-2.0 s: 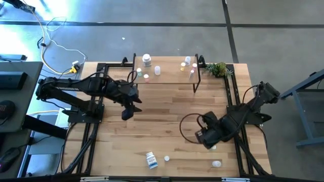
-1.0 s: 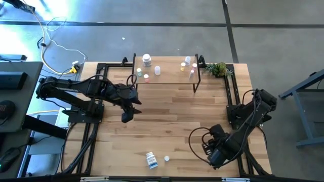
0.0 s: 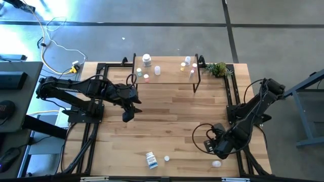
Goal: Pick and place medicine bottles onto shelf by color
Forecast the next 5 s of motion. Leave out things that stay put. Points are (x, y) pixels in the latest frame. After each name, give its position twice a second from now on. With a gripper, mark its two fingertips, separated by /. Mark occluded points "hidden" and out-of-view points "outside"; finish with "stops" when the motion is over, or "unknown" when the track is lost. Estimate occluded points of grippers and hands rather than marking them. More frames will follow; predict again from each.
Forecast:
robot's left gripper: (141, 104)/(142, 111) (141, 104)/(142, 111) (141, 103)/(142, 111) (141, 103)/(142, 110) (141, 103)/(142, 110) (141, 102)/(142, 110) (141, 99)/(143, 106) (141, 91)/(143, 98) (141, 85)/(144, 91) (140, 82)/(144, 87) (140, 82)/(144, 87)
robot's right gripper: (212, 146)/(217, 144) (212, 147)/(217, 145) (212, 148)/(217, 147) (211, 149)/(216, 147) (211, 148)/(215, 147) (208, 152)/(211, 151) (193, 146)/(195, 145) (183, 126)/(186, 125) (181, 95)/(183, 93) (184, 73)/(186, 71) (184, 72)/(186, 70)

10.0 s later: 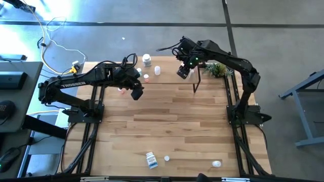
robot's left gripper: (140, 82)/(144, 88) (140, 82)/(144, 88) (140, 84)/(144, 90) (141, 101)/(142, 108) (136, 123)/(135, 132) (138, 137)/(136, 145) (148, 149)/(144, 157) (152, 152)/(148, 160) (153, 160)/(148, 167) stops
robot's right gripper: (181, 72)/(184, 67) (180, 70)/(184, 65) (177, 81)/(181, 76) (175, 96)/(179, 91) (170, 115)/(175, 110) (167, 126)/(172, 122) (168, 131)/(173, 126) stops

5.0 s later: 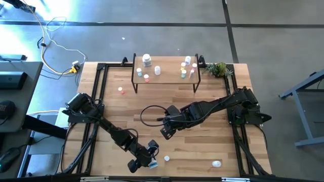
large white bottle with blue label: (151, 160) (152, 160) (157, 150) (161, 139) (161, 132) stops
robot's left gripper: (155, 161)/(149, 167) (155, 161)/(149, 167) (158, 150)/(153, 156) (163, 136)/(159, 143) (165, 129)/(162, 135) (166, 128)/(163, 135) (167, 115)/(165, 123) (163, 102)/(162, 111) (153, 92)/(153, 100) (136, 90)/(136, 99) (131, 92)/(132, 100)
robot's right gripper: (167, 129)/(173, 125) (168, 129)/(173, 125) (168, 129)/(173, 125) (167, 125)/(172, 121) (169, 117)/(174, 113) (170, 111)/(176, 107) (171, 101)/(176, 97) (173, 94)/(178, 89) (173, 92)/(177, 87) (163, 96)/(168, 90) (158, 109)/(162, 102)

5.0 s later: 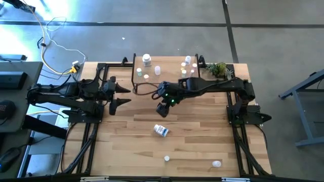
large white bottle with blue label: (161, 130) (161, 130) (161, 130) (161, 130) (161, 130) (162, 130) (162, 127) (161, 122) (161, 117) (159, 97) (161, 71)
robot's left gripper: (131, 92)/(132, 100) (131, 92)/(131, 100) (131, 97)/(130, 104) (126, 98)/(127, 105) (118, 97)/(120, 104) (118, 97)/(119, 104) (118, 97)/(119, 104) (118, 97)/(119, 104) (118, 97)/(119, 104) (118, 94)/(120, 101) (123, 87)/(126, 94)
robot's right gripper: (158, 109)/(162, 102) (154, 121)/(158, 114) (153, 126)/(157, 120) (150, 128)/(154, 121) (152, 130)/(156, 123) (155, 132)/(159, 125) (157, 131)/(160, 127) (158, 129)/(160, 125) (153, 118)/(155, 114) (151, 95)/(154, 91) (155, 70)/(158, 65)

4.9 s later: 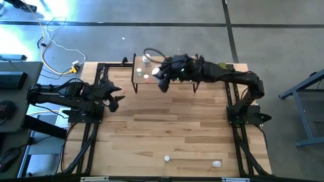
large white bottle with blue label: (159, 75) (166, 53) (173, 40) (179, 30) (179, 29) (171, 36) (175, 42) (179, 48) (181, 56) (189, 57) (187, 65)
robot's left gripper: (122, 90)/(125, 97) (123, 75)/(128, 82) (120, 68)/(126, 74) (120, 68)/(126, 73) (121, 63)/(126, 69) (123, 61)/(127, 68) (122, 59)/(127, 66) (122, 59)/(126, 66) (122, 59)/(126, 66) stops
robot's right gripper: (154, 75)/(157, 70) (160, 52)/(163, 47) (169, 37)/(172, 30) (178, 32)/(180, 23) (177, 28)/(180, 21) (167, 34)/(170, 29) (166, 37)/(169, 32) (175, 42)/(178, 36) (177, 55)/(179, 49) (187, 55)/(189, 50) (187, 62)/(188, 57)

